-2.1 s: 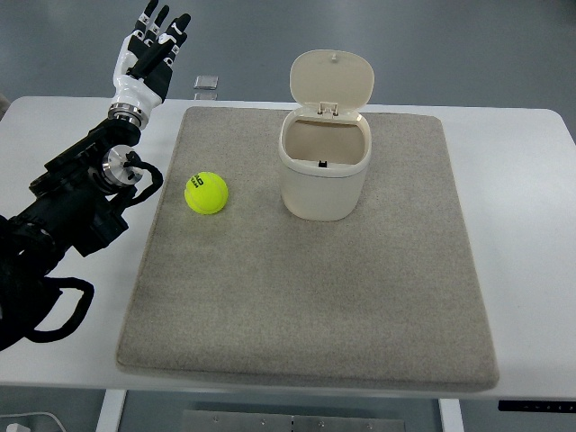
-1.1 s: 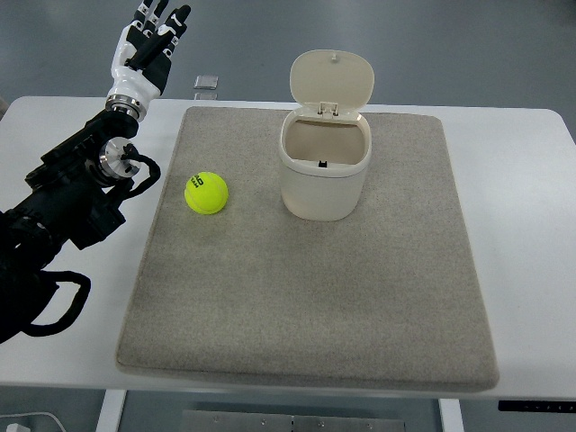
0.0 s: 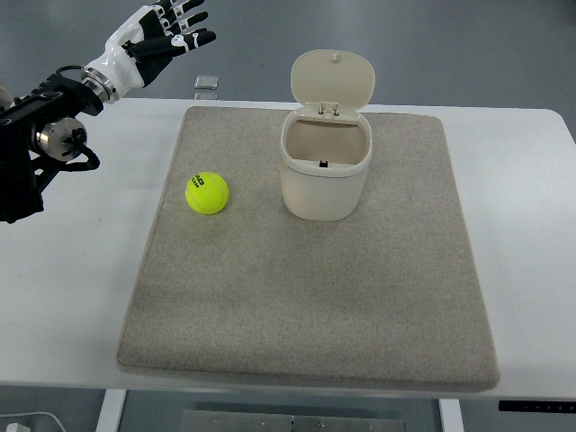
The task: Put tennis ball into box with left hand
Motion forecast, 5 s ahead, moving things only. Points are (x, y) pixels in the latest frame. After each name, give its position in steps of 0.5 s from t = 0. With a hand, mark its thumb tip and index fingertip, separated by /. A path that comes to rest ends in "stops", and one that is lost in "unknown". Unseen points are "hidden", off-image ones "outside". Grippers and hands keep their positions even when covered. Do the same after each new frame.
black and white robot hand: (213, 36)/(191, 0) (212, 71)/(211, 12) (206, 124)/(218, 65) (205, 162)/(229, 105) (204, 168)/(233, 113) (211, 168)/(239, 112) (219, 181)/(248, 126) (226, 195)/(258, 141) (200, 200)/(231, 148) (198, 207)/(234, 156) (204, 212)/(242, 162)

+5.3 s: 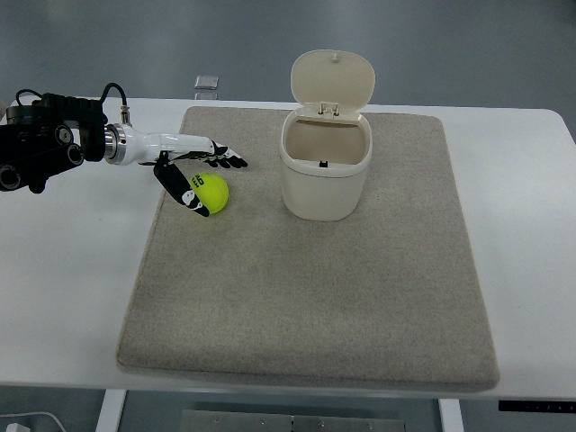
yellow tennis ball: (206, 193) (206, 193) (206, 193) (206, 193) (206, 193) (206, 193) (181, 186) (172, 184) (175, 181) (169, 177) (169, 177)
black and white robot hand: (208, 214)/(247, 165) (206, 219)/(245, 170) (205, 222)/(243, 174) (211, 223)/(250, 175) (212, 220)/(250, 171) (212, 224)/(248, 182) (212, 200)/(226, 199) (209, 191)/(243, 148) (187, 194)/(223, 151) (179, 194)/(216, 151) (161, 195)/(198, 152)

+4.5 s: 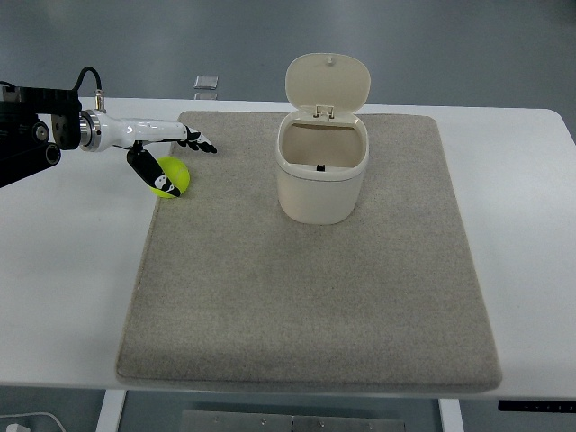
yellow tennis ball: (169, 177) (169, 177) (167, 179) (167, 182) (167, 186) (170, 119) hidden hidden hidden (351, 80) (332, 101)
black and white robot hand: (179, 194)/(216, 151) (161, 195)/(198, 152) (158, 200)/(193, 161) (158, 204)/(190, 170) (161, 208)/(189, 178) (172, 143)/(193, 110) outside outside (361, 4)/(383, 3) (352, 83)/(383, 50) (330, 129)/(362, 89)

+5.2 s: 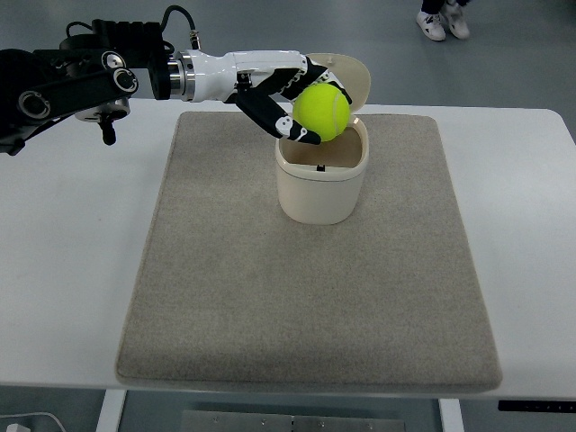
yellow tennis ball: (321, 112) (312, 126) (305, 125) (305, 127) (304, 127) (305, 122) (316, 140) (330, 166) stops
black and white robot hand: (319, 140)/(350, 102) (309, 153)/(340, 117) (303, 151)/(333, 115) (303, 153)/(333, 117) (303, 153)/(332, 117) (303, 148)/(332, 112) (313, 143)/(346, 96) (330, 115)/(365, 54) outside outside (154, 32)/(140, 0)

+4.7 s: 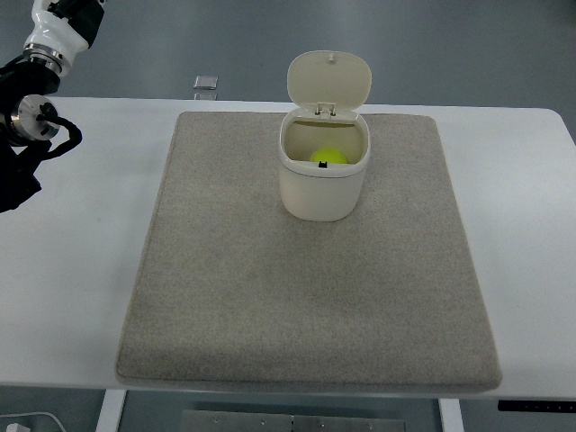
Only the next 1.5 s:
black and white robot hand: outside (154, 33)/(139, 0) (147, 47)/(138, 7) (142, 58)/(138, 13)

